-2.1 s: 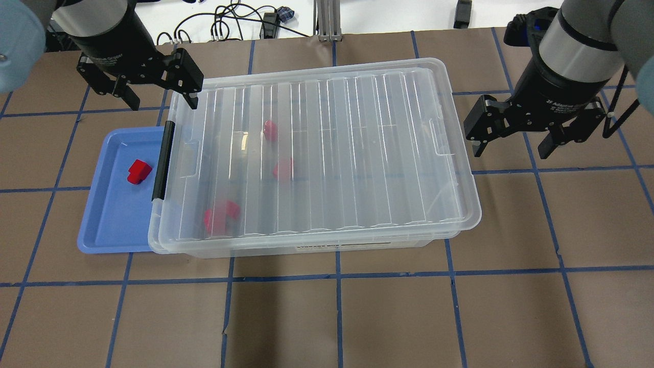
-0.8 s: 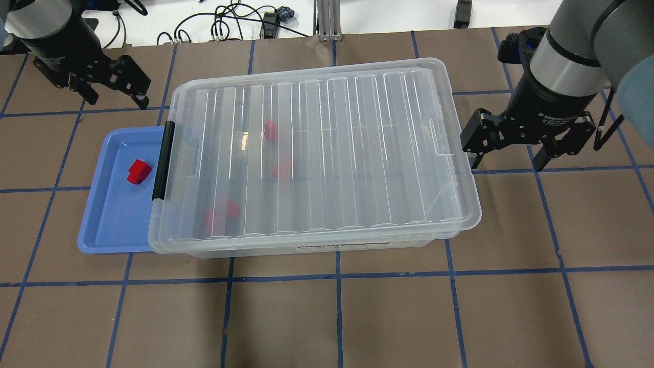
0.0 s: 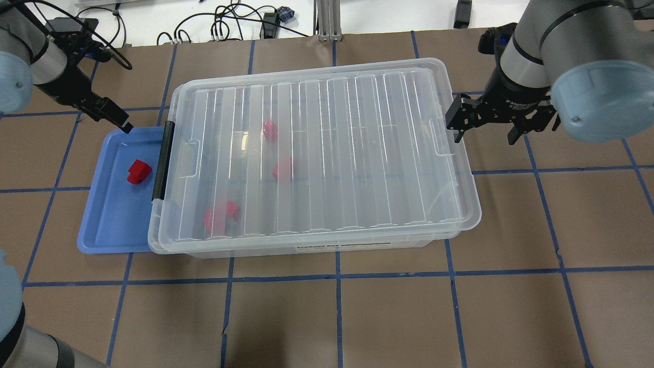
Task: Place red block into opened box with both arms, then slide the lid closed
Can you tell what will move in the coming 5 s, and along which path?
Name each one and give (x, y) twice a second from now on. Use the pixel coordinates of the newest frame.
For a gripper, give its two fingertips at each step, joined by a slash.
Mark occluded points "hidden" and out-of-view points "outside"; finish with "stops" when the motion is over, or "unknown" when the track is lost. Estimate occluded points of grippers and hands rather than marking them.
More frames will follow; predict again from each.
red block: (139, 172) (139, 172) (138, 172) (138, 173) (125, 157) (115, 124) (148, 106) (191, 120) (212, 141) (221, 159) (226, 166)
clear plastic lid: (317, 154) (317, 154) (320, 154) (324, 154) (343, 153) (367, 151) (391, 149) (405, 148) (412, 149) (416, 149) (418, 149)
robot's left gripper: (102, 120)/(130, 130) (119, 143)/(144, 154) (131, 163)/(155, 173) (136, 168)/(152, 175) (128, 156)/(138, 160) (115, 119)/(126, 123) (146, 102)/(160, 105) (189, 119)/(205, 120) (209, 138)/(224, 139) (219, 158)/(232, 159) (224, 166)/(237, 166)
robot's right gripper: (459, 140)/(508, 142) (449, 127)/(494, 129) (446, 131)/(490, 133) (455, 128)/(498, 131) (471, 124)/(514, 127) (494, 117)/(538, 118) (518, 115)/(561, 113) (532, 115)/(576, 112) (537, 116)/(581, 111) (543, 117)/(587, 111) (547, 113)/(591, 108)

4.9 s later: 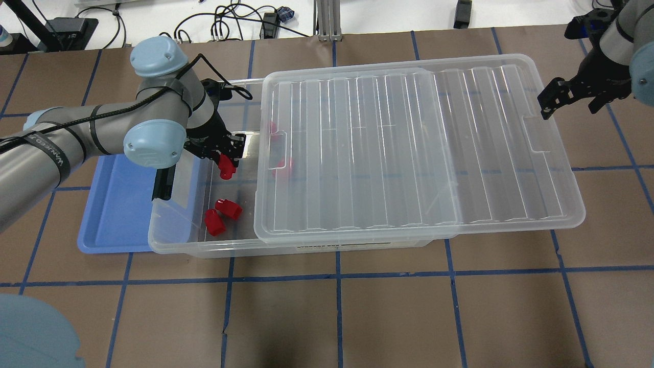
clear plastic lid: (418, 149) (418, 149) (418, 149) (418, 149) (418, 149) (418, 149) (418, 149) (418, 149) (416, 149) (400, 149) (364, 152)
robot's left gripper: (223, 165)/(237, 164) (226, 170)/(239, 170) (212, 150)/(245, 149) (202, 145)/(239, 144) (180, 129)/(223, 128) (157, 113)/(206, 112) stops
robot's right gripper: (546, 115)/(590, 109) (561, 101)/(609, 95) (575, 98)/(627, 90) (572, 104)/(624, 97) (571, 109)/(621, 102) (568, 119)/(617, 113) (579, 128)/(627, 124) (571, 137)/(618, 134) (560, 136)/(606, 133) (544, 136)/(590, 134) (510, 135)/(556, 133)

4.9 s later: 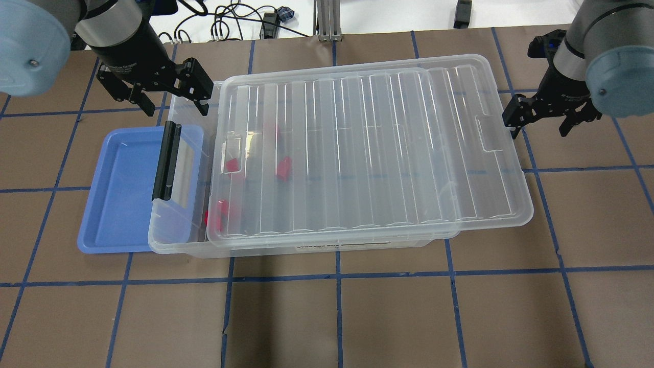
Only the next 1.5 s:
clear plastic lid: (368, 151) (332, 153) (322, 154) (317, 154)
robot's right gripper: (514, 135)/(560, 133) (481, 136)/(527, 135) (471, 137)/(516, 136) (468, 134)/(514, 132)

